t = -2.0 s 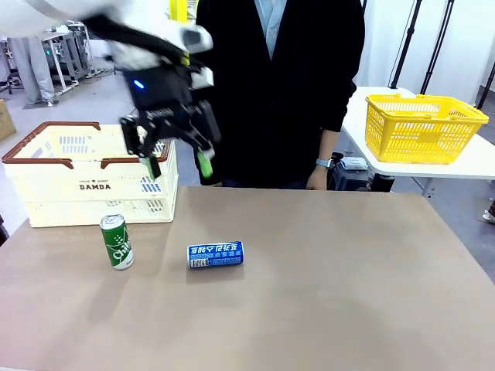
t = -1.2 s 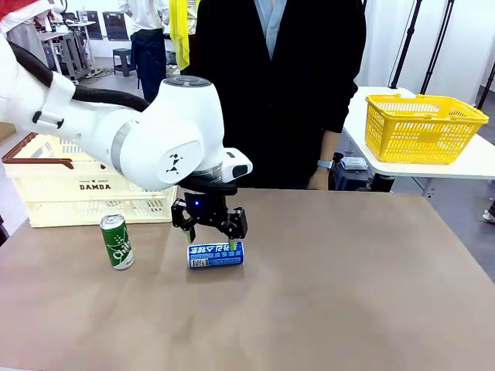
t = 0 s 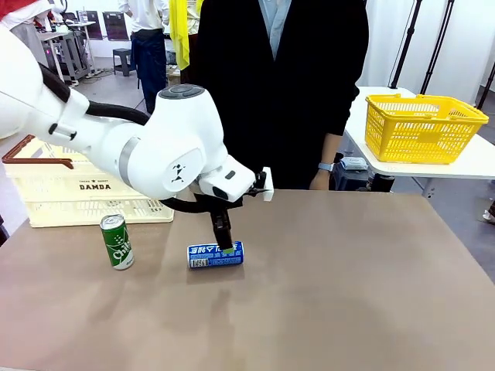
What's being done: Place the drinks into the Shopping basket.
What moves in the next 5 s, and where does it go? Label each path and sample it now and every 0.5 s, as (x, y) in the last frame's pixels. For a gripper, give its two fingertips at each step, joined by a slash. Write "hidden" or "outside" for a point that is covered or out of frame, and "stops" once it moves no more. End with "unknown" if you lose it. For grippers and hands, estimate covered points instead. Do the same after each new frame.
blue drink can: (215, 254) (215, 254) (215, 254) (215, 254) (215, 254) (214, 253) (209, 247) (196, 215) (177, 168) (152, 146) (118, 127)
robot's left gripper: (233, 249)/(228, 220) (218, 249)/(215, 220) (220, 257)/(219, 230) (222, 273)/(224, 248) (224, 274)/(226, 250) (225, 272)/(226, 259) (223, 271)/(224, 262) (206, 234)/(208, 225) (197, 201)/(199, 193) (198, 202)/(199, 195) (132, 129)/(127, 128)

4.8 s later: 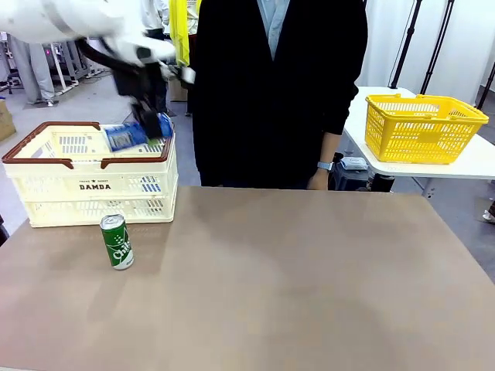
blue drink can: (138, 132) (88, 118) (69, 137) (67, 145) (67, 152) (68, 157) (69, 162) hidden hidden hidden hidden
robot's left gripper: (159, 157)/(157, 153) (110, 119)/(101, 119) (85, 147)/(74, 148) (89, 148)/(77, 149) (85, 159)/(73, 160) (83, 170)/(71, 171) (84, 171)/(69, 172) (90, 165)/(59, 168) (90, 157)/(59, 160) (97, 104)/(72, 119) (16, 48)/(23, 94)

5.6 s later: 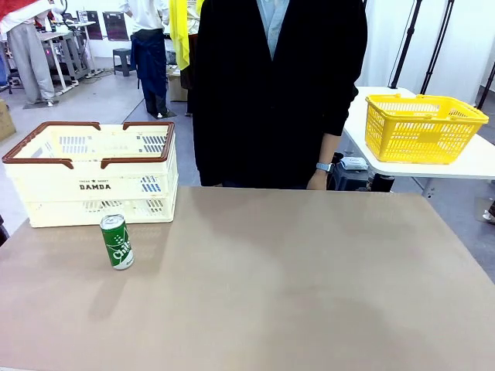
robot's left gripper: outside outside outside outside outside (96, 161)/(54, 171) (124, 215)/(81, 216) (130, 228)/(91, 229) (132, 235)/(95, 234) (134, 236)/(98, 235) (129, 239)/(106, 238)

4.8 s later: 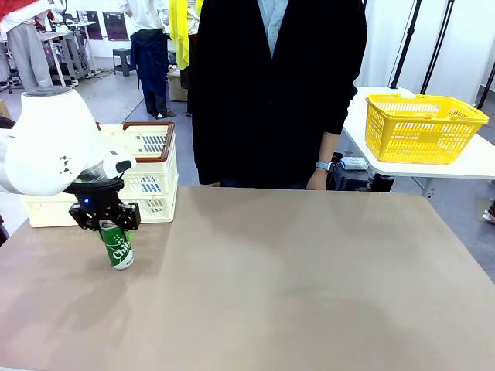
green soda can: (116, 242) (116, 242) (71, 173) (85, 123) (100, 104) (112, 121) (114, 127) (117, 133) (123, 141) (131, 169) (125, 169)
robot's left gripper: (131, 239)/(104, 238) (128, 239)/(106, 238) (93, 178)/(68, 178) (75, 73)/(50, 76) (112, 96)/(92, 97) (125, 119)/(105, 120) (125, 121)/(106, 122) (122, 138)/(102, 138) (130, 139)/(111, 138) (145, 166)/(127, 166) (139, 166)/(121, 166)

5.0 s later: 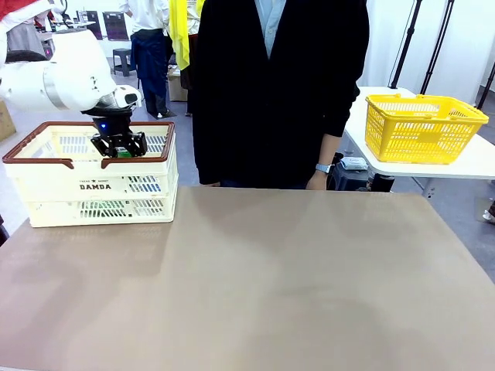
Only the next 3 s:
green soda can: (125, 169) (111, 202) (109, 203) stops
robot's left gripper: (139, 166)/(121, 166) (139, 167)/(119, 167) (142, 164)/(113, 162) (127, 145)/(97, 147) (14, 81)/outside outside outside

